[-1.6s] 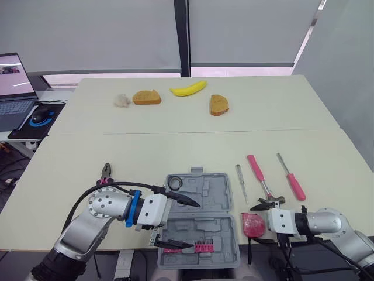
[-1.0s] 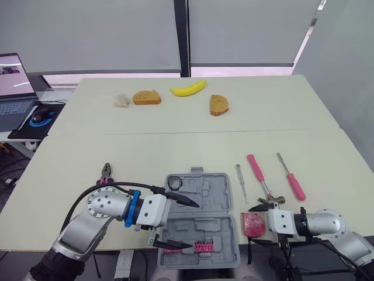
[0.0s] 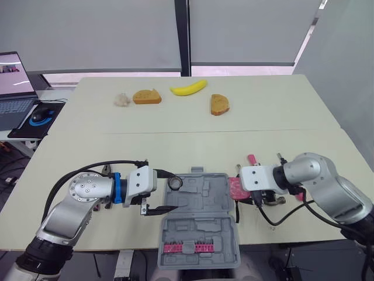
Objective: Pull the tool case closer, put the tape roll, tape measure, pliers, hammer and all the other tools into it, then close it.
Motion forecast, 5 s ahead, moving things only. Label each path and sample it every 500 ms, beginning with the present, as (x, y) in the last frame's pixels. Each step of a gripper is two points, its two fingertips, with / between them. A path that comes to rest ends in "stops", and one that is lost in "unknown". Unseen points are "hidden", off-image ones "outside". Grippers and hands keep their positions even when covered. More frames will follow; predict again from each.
pink tape measure: (240, 188) (227, 186) (217, 184) (215, 183) stops
left gripper: (176, 176)/(179, 207) (178, 175)/(181, 204) (178, 174)/(182, 202) (180, 175)/(183, 203) (181, 176)/(185, 205) (181, 176)/(185, 205) (182, 175)/(185, 204) (138, 181)/(147, 205) (94, 187)/(109, 206) (81, 189)/(96, 203) (88, 190)/(99, 196)
right gripper: (235, 179)/(235, 200) (223, 178)/(225, 195) (215, 177)/(217, 192) (214, 176)/(215, 190) (214, 173)/(215, 187) (214, 173)/(216, 185) (217, 175)/(217, 185) (247, 175)/(244, 186) (277, 174)/(270, 187) (274, 171)/(268, 189) (249, 166)/(247, 192)

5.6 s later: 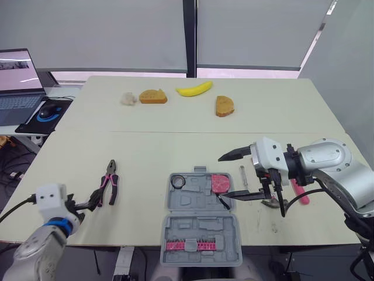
pink and black pliers: (105, 187) (105, 187) (106, 185) (118, 181) (161, 170) (182, 183) (199, 192) (198, 192) (198, 190) (197, 191) (192, 197)
left gripper: (96, 191)/(103, 188) (102, 183)/(117, 183) (101, 183)/(119, 182) (114, 178)/(128, 180) (164, 164)/(169, 175) (186, 176)/(187, 190) (204, 185)/(202, 202) (202, 183)/(199, 205) (179, 184)/(174, 214) (147, 189)/(141, 219) (147, 187)/(142, 219)
right gripper: (218, 160)/(222, 195) (217, 163)/(222, 197) (218, 165)/(223, 200) (223, 169)/(227, 203) (236, 174)/(232, 206) (226, 179)/(220, 207) (216, 184)/(210, 206) (211, 191)/(209, 199) (211, 189)/(210, 196) (211, 189)/(211, 195) (205, 194)/(205, 199)

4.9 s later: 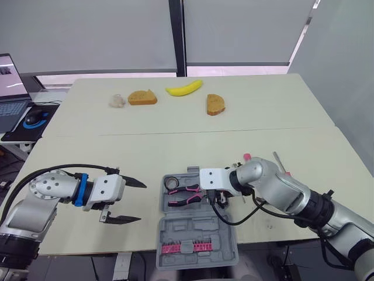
grey tool case: (198, 220) (196, 220) (195, 220) (195, 220) (195, 220) (195, 220) (195, 220) (195, 220) (195, 220) (194, 219) (192, 216)
pink and black pliers: (193, 196) (188, 200) (186, 200) stops
left gripper: (147, 187)/(141, 219) (151, 186)/(146, 217) (154, 186)/(149, 217) (155, 185)/(150, 216) (154, 186)/(150, 217) (154, 186)/(150, 217) (154, 187)/(150, 218) (144, 189)/(146, 215) (144, 220)/(144, 222) (158, 215)/(158, 217) (162, 210)/(161, 212)
right gripper: (206, 194)/(206, 198) (200, 196)/(200, 201) (197, 195)/(197, 200) (188, 192)/(187, 196) (179, 192)/(178, 195) (178, 193)/(178, 196) (181, 203)/(180, 205) (212, 199)/(213, 202) (238, 206)/(238, 208) (228, 210)/(228, 212) (220, 207)/(220, 209)

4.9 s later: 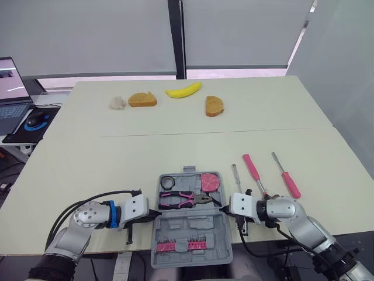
grey tool case: (191, 219) (193, 207) (195, 196) (196, 190) stops
pink tape measure: (210, 183) (213, 174) (213, 165) (214, 162) stops
pink and black pliers: (185, 200) (188, 189) (190, 180) (191, 175) stops
black tape roll: (167, 183) (172, 173) (174, 164) (175, 160) (175, 158) (174, 160) stops
left gripper: (161, 213)/(160, 215) (166, 200)/(165, 202) (168, 190)/(167, 192) (170, 185)/(168, 187) (170, 183)/(169, 185) (170, 184)/(169, 186) (169, 185)/(168, 187) (158, 185)/(157, 187) (114, 187)/(119, 193) (102, 204)/(120, 220) (122, 194)/(134, 216)
right gripper: (219, 209)/(219, 211) (221, 199)/(221, 201) (221, 188)/(221, 190) (221, 185)/(221, 186) (221, 182)/(221, 184) (221, 182)/(221, 184) (226, 183)/(226, 185) (241, 182)/(241, 184) (284, 176)/(280, 180) (309, 193)/(295, 202) (287, 188)/(272, 196)

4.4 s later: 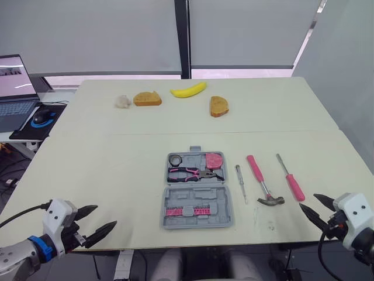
clear tester screwdriver: (238, 182) (238, 182) (238, 182) (238, 182) (239, 182) (238, 182) (228, 180) (215, 183) (203, 186) (190, 190) (188, 192)
left gripper: (98, 206)/(117, 221) (118, 196)/(131, 217) (138, 186)/(145, 212) (155, 177)/(157, 208) (158, 174)/(160, 205) (157, 174)/(160, 204) (147, 178)/(149, 207) (145, 180)/(147, 209) (146, 182)/(147, 212) (146, 184)/(147, 214) (148, 184)/(149, 214)
right gripper: (314, 194)/(299, 203) (291, 189)/(276, 197) (268, 183)/(253, 192) (246, 178)/(231, 186) (242, 179)/(232, 183) (239, 180)/(235, 182) (228, 179)/(226, 182) (215, 182)/(214, 185) (203, 185)/(202, 189) (190, 189)/(189, 193) (188, 186)/(188, 192)

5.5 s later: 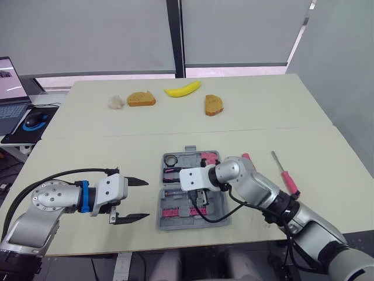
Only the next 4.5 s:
left gripper: (149, 184)/(150, 214) (149, 186)/(150, 215) (142, 185)/(146, 214) (122, 188)/(135, 210) (112, 199)/(127, 217) (116, 198)/(129, 219) (120, 197)/(131, 221) (146, 188)/(151, 218) (167, 182)/(167, 215) (167, 182)/(167, 215)
right gripper: (188, 190)/(188, 193) (185, 190)/(184, 193) (188, 169)/(187, 171) (263, 167)/(261, 169) (319, 193)/(313, 197) (319, 195)/(308, 206) (319, 198)/(303, 215) (298, 188)/(278, 204) (274, 179)/(256, 190) (265, 179)/(257, 185)

